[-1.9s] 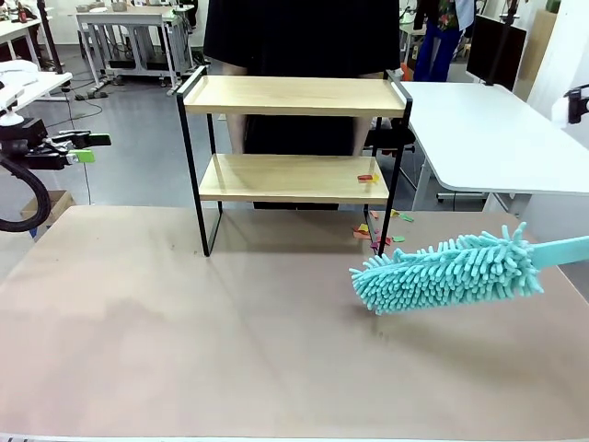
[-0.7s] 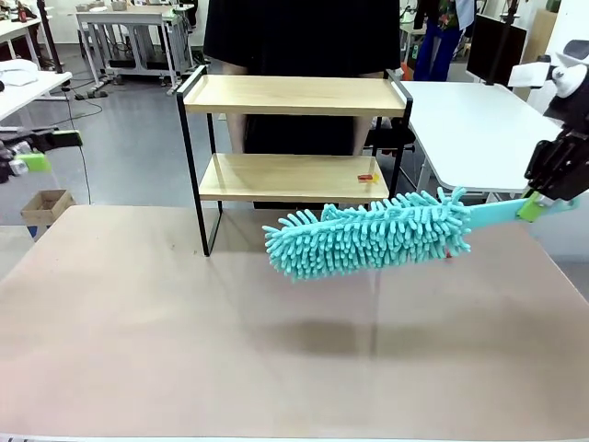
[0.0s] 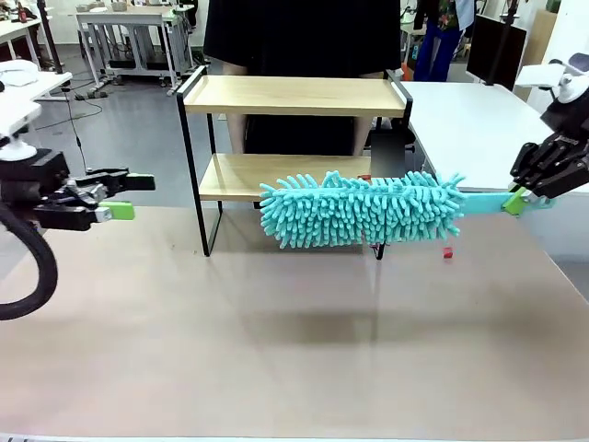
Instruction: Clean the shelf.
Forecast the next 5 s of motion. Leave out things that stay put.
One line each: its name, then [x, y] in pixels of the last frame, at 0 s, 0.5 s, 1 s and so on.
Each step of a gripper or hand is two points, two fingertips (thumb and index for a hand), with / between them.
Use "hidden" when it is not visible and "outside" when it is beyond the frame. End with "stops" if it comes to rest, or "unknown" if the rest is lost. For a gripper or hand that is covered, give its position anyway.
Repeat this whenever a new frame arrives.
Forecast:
turquoise microfiber duster: [389, 208] [388, 206] [384, 202] [377, 196] [373, 195] [373, 195] [374, 196] [375, 199] [376, 201] stops
robot's left gripper: [133, 212]/[154, 183] [142, 213]/[162, 186] [143, 211]/[162, 184] [171, 199]/[183, 174] [210, 196]/[220, 170] [248, 202]/[252, 174] [280, 211]/[279, 182] [304, 220]/[301, 196] [309, 214]/[307, 201] [309, 209]/[308, 203] [306, 205]/[305, 200]
robot's right gripper: [499, 209]/[504, 212] [495, 209]/[499, 211] [494, 208]/[497, 211] [485, 200]/[489, 203] stops

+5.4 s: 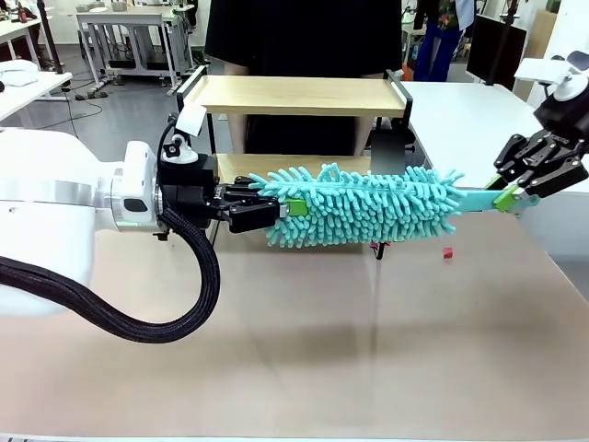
turquoise microfiber duster: [379, 205] [384, 208] [385, 209] [312, 139] [239, 70] [150, 21] [74, 44] [74, 95] [89, 120] [96, 131] [96, 131]
robot's left gripper: [307, 207]/[306, 202] [308, 208]/[307, 203] [308, 209]/[307, 203] [303, 198]/[302, 193] [224, 54]/[221, 53] [96, 16]/[90, 16] [23, 45]/[15, 45] [40, 98]/[31, 97] [68, 131]/[59, 131] [74, 135]/[65, 135] [74, 135]/[66, 136]
robot's right gripper: [480, 190]/[509, 210] [499, 144]/[529, 159] [566, 65]/outside stops

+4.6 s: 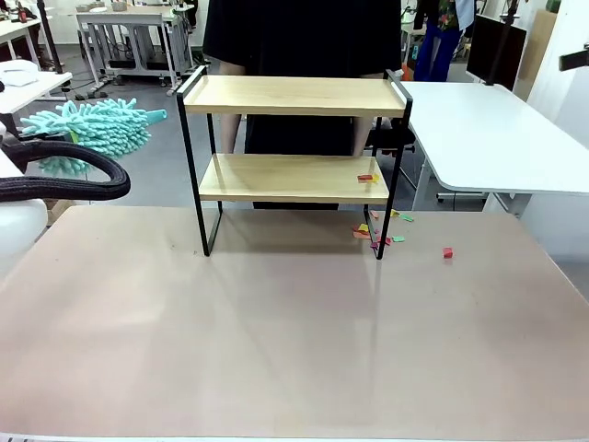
turquoise microfiber duster: [96, 131] [96, 132] [97, 130] [97, 129] [98, 129] [101, 130] [111, 129] [113, 129] [77, 134] hidden hidden
human hand: outside [131, 157]/[144, 175] [132, 124]/[145, 142] [132, 107]/[145, 126] [133, 106]/[146, 125] [135, 104]/[148, 123] [144, 104]/[157, 123] [145, 106]/[158, 124] [116, 117]/[126, 127] outside outside
robot's left gripper: [74, 135]/[65, 135] [74, 135]/[66, 136] [74, 135]/[66, 136] [79, 136]/[59, 136] [87, 131]/[47, 133] [25, 58]/outside outside outside stops

